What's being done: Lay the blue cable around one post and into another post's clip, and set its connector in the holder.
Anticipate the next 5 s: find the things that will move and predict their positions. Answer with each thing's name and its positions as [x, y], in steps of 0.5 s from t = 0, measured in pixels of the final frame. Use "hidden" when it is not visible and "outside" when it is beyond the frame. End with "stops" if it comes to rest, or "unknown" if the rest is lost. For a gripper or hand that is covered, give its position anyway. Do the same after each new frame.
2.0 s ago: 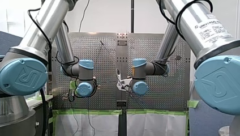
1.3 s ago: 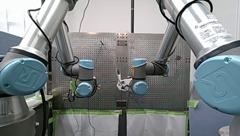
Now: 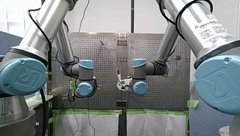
blue cable with connector: [91, 103] [91, 103] [91, 103] [91, 103] [91, 103] [90, 105] [89, 105] [90, 103] [90, 99] [91, 92] [91, 85]
robot's left gripper: [94, 83] [94, 83] [94, 83] [94, 83] [94, 83] [93, 87] [88, 94] [92, 89] [92, 80] [90, 70] [89, 58]
robot's right gripper: [130, 81] [130, 81] [130, 81] [130, 81] [131, 83] [131, 83] [131, 83] [127, 82] [124, 71] [126, 57] [125, 51]

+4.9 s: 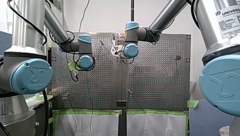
blue cable with connector: [91, 86] [91, 81] [93, 76] [93, 74] [94, 75] [94, 75] [94, 76] [94, 79] [95, 82] [96, 83] [97, 83]
robot's left gripper: [89, 60] [88, 46] [89, 37] [91, 33] [92, 30] [91, 34] [93, 38] [93, 42] [95, 48] stops
robot's right gripper: [125, 52] [126, 46] [126, 41] [126, 35] [127, 30] [127, 33] [129, 30] [130, 31] [131, 40] [136, 46] [138, 52]

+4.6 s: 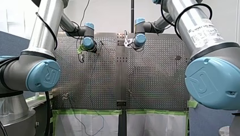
blue cable with connector: [96, 83] [97, 83] [100, 82] [103, 82] [106, 83] [108, 85] [109, 86] [110, 85] [111, 84] [111, 82] [111, 80]
robot's right gripper: [135, 47] [139, 54] [144, 71] [150, 88] [155, 105] [159, 122] [161, 125] [163, 112] [163, 99] [158, 88] [160, 80]

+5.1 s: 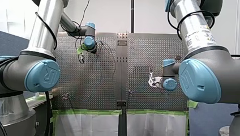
robot's left gripper: [94, 51] [94, 51] [94, 51] [94, 52] [96, 55] [96, 53] [93, 54] [88, 48] [84, 36] [87, 27] [92, 27]
robot's right gripper: [160, 80] [159, 87] [155, 93] [153, 93] stops

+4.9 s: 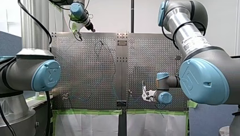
robot's left gripper: [91, 28] [92, 26] [95, 30] [95, 31] [94, 31] [94, 31] [95, 31] [95, 31] [94, 31] [94, 29] [99, 32]

